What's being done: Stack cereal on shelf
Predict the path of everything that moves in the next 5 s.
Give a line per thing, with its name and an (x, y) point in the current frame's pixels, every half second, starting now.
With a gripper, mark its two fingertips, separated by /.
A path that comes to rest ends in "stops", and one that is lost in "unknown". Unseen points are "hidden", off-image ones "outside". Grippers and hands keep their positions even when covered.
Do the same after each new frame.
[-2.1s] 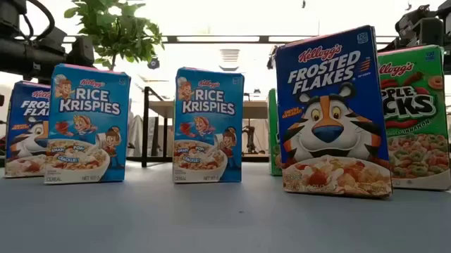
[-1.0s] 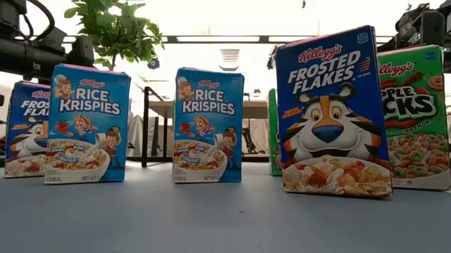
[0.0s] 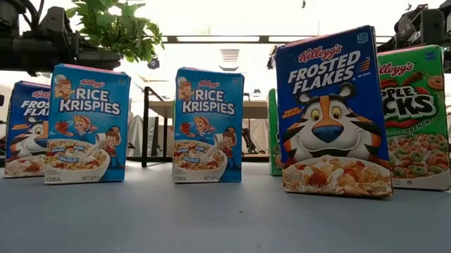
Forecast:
robot's left gripper: (121, 64)/(121, 60) (121, 64)/(121, 60) (120, 47)/(119, 41) (129, 14)/(126, 7) (169, 24)/(168, 16) (190, 77)/(191, 70) (196, 93)/(198, 90) (193, 106)/(194, 104) (193, 106)/(193, 105) (210, 47)/(209, 45) (202, 63)/(205, 61)
robot's right gripper: (348, 68)/(348, 68) (347, 57)/(347, 57) (347, 53)/(347, 53) (350, 30)/(350, 30) (355, 14)/(355, 14) stops

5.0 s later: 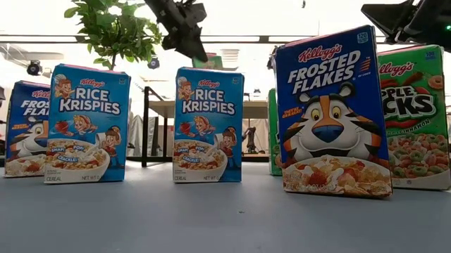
green Apple Jacks box: (208, 78) (207, 79) (209, 79) (209, 79) (206, 80) (204, 81) (204, 81) (204, 82) (202, 83) (201, 84) (197, 85)
robot's left gripper: (202, 63)/(205, 61) (202, 66)/(205, 64) (206, 59)/(211, 57) (211, 54)/(212, 53) (205, 61)/(205, 61) (211, 47)/(211, 47) (210, 74)/(210, 74) (199, 80)/(199, 80) (216, 53)/(216, 53) (208, 61)/(208, 61) (197, 63)/(197, 63)

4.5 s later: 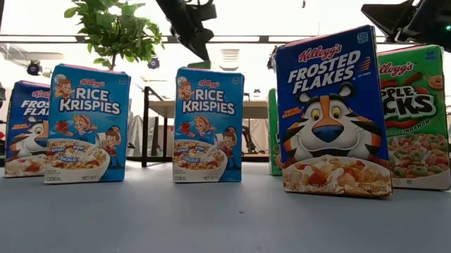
green Apple Jacks box: (201, 84) (197, 85) (194, 86) (192, 87) hidden hidden hidden hidden hidden hidden hidden
robot's left gripper: (208, 61)/(208, 61) (197, 63)/(197, 63) (201, 52)/(201, 52) (192, 72)/(192, 72) (191, 83)/(191, 83) (191, 85)/(191, 85) (192, 90)/(192, 90) (191, 90)/(191, 90) (200, 62)/(200, 62) outside (162, 10)/(162, 10)
robot's right gripper: (354, 15)/(354, 15) (354, 15)/(354, 15) (354, 15)/(354, 15) (354, 15)/(354, 15) (354, 15)/(354, 15) (354, 15)/(354, 15) (354, 16)/(354, 16) (354, 16)/(354, 16) (354, 14)/(354, 14) (357, 2)/(357, 2) (319, 3)/(319, 3)

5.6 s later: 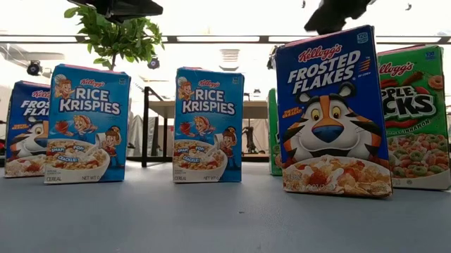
green Apple Jacks box: (296, 132) (296, 132) (296, 132) (296, 132) (293, 109) (267, 96) (236, 86) (206, 77) (206, 78) (205, 78) (197, 78)
robot's right gripper: (305, 24)/(305, 24) (307, 62)/(307, 62) (302, 66)/(296, 74) (311, 113)/(301, 115) (306, 99)/(301, 102) (257, 26)/(258, 33) (225, 52)/(227, 54) (212, 69)/(215, 71) (220, 51)/(224, 54) (232, 65)/(233, 66) (215, 68)/(215, 68)

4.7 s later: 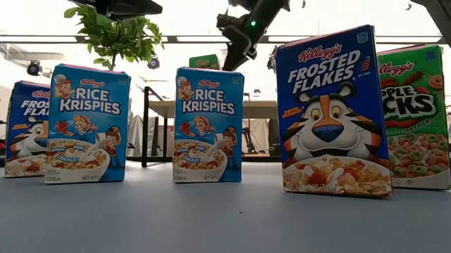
green Apple Jacks box: (204, 78) (192, 78) (186, 79) stops
blue Rice Krispies box: (87, 125) (87, 125) (87, 125) (87, 125) (87, 125) (87, 125) (87, 125) (87, 125) (88, 125) (88, 125) (105, 112)
robot's left gripper: (162, 10)/(162, 10) (162, 10)/(162, 10) (162, 10)/(162, 10) (162, 10)/(162, 10) (161, 13)/(161, 13) (166, 3)/(166, 3) (110, 27)/(106, 20) (97, 61)/(80, 49) (95, 83)/(82, 78) (92, 83)/(83, 80) (97, 73)/(89, 69)
robot's right gripper: (223, 72)/(223, 72) (210, 67)/(210, 67) (206, 68)/(206, 68) (205, 64)/(205, 64) (219, 47)/(219, 47) (246, 19)/(246, 19) (263, 13)/(263, 13) (265, 17)/(265, 17) (265, 18)/(265, 18) (265, 18)/(265, 18) (267, 22)/(267, 22)

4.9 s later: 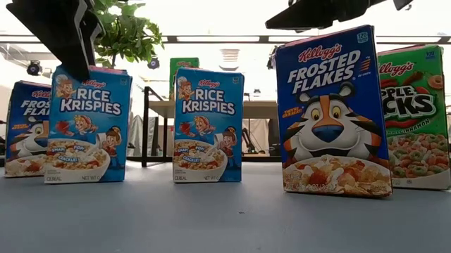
blue Rice Krispies box: (89, 124) (168, 65) (228, 36) (233, 64) (234, 76) (235, 79) (236, 81) (235, 82) stops
blue Rice Krispies box: (208, 126) (206, 124) (214, 125) (218, 126) stops
robot's left gripper: (92, 83)/(85, 80) outside (217, 13)/(220, 11) (225, 50)/(228, 49) (229, 61)/(233, 61) (229, 57)/(234, 57) (238, 43)/(241, 43) (237, 61)/(237, 61) (237, 52)/(237, 52) (249, 63)/(249, 63) (240, 92)/(240, 92)
robot's right gripper: (266, 20)/(266, 20) (280, 23)/(280, 23) (292, 26)/(292, 26) (294, 29)/(294, 29) (296, 31)/(296, 31) stops

